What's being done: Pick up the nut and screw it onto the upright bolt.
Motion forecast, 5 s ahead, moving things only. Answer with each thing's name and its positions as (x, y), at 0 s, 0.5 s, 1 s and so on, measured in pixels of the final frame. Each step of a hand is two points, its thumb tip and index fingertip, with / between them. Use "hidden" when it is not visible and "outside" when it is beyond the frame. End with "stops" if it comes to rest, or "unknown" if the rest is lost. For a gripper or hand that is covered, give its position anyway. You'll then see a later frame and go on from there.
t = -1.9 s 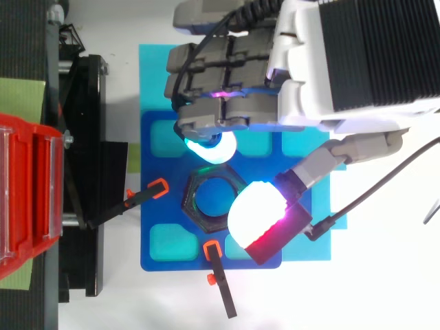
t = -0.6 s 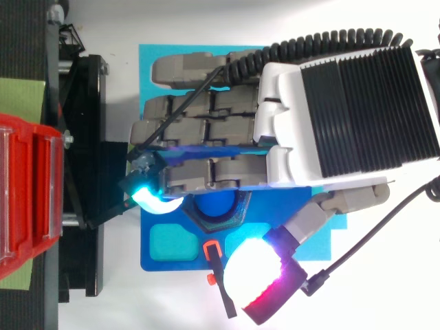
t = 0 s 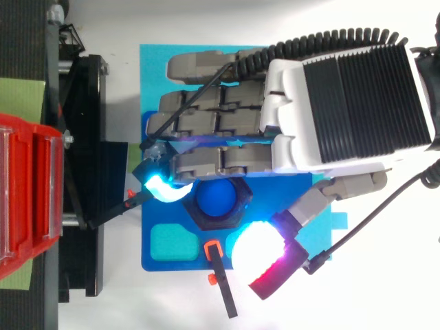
five-fingered robot hand: (249, 261)/(168, 190) (256, 223)/(195, 157) (265, 177)/(223, 117) (260, 205)/(182, 135) (253, 227)/(167, 154) (246, 244)/(169, 173) (245, 235)/(188, 168) (259, 188)/(226, 130) (265, 174)/(189, 113) (246, 223)/(157, 153) (240, 261)/(157, 189)

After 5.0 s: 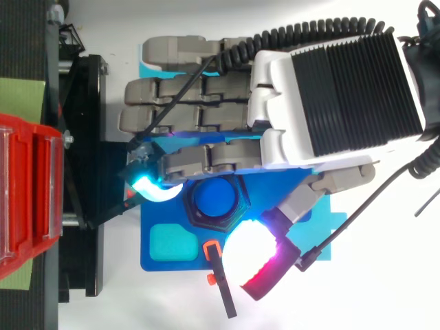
five-fingered robot hand: (240, 261)/(157, 189) (243, 263)/(164, 192) (248, 236)/(191, 168) (252, 225)/(202, 158) (253, 237)/(187, 171) (255, 250)/(171, 183) (254, 270)/(173, 203) (258, 247)/(186, 181) (264, 219)/(213, 155) (272, 187)/(232, 126) (260, 201)/(169, 129)

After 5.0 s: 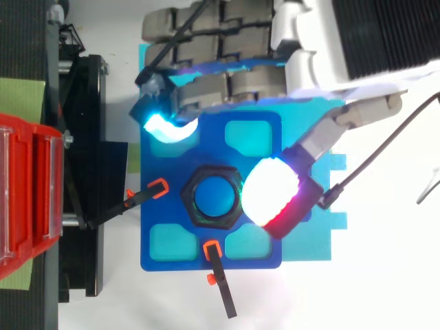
five-fingered robot hand: (260, 201)/(169, 129) (232, 265)/(144, 183) (229, 272)/(152, 194) (229, 272)/(159, 196) (231, 255)/(171, 181) (239, 219)/(190, 147) (244, 206)/(169, 131) (237, 241)/(148, 165) (230, 281)/(147, 205) (233, 283)/(162, 209) (241, 270)/(173, 199)

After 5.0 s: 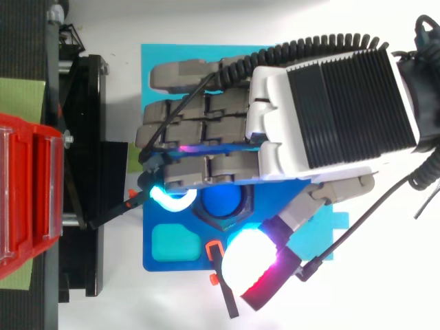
five-fingered robot hand: (241, 270)/(173, 199) (248, 242)/(186, 174) (261, 210)/(197, 148) (269, 198)/(189, 137) (266, 219)/(165, 153) (266, 241)/(160, 173) (268, 245)/(166, 175) (272, 228)/(195, 152) (277, 208)/(210, 132) (275, 225)/(185, 147) (270, 243)/(170, 162)

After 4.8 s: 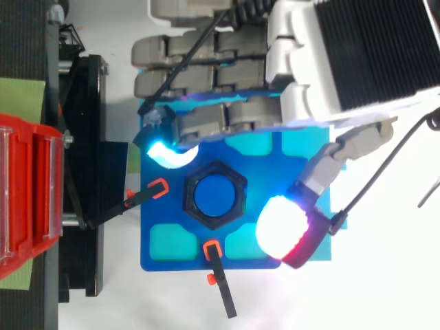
five-fingered robot hand: (274, 236)/(170, 155) (265, 255)/(169, 173) (256, 274)/(168, 191) (256, 260)/(175, 182) (262, 230)/(196, 158) (273, 198)/(212, 130) (272, 211)/(183, 140) (260, 256)/(152, 177) (259, 262)/(161, 187) (261, 254)/(173, 182) (268, 223)/(192, 154)

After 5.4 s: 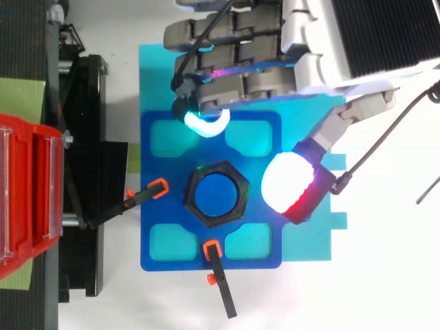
five-fingered robot hand: (279, 192)/(207, 124) (274, 206)/(159, 123) (256, 270)/(146, 182) (253, 281)/(153, 198) (256, 261)/(166, 182) (263, 235)/(190, 162) (279, 193)/(197, 122) (278, 212)/(172, 132) (265, 270)/(156, 188) (265, 272)/(165, 197) (268, 259)/(175, 185)

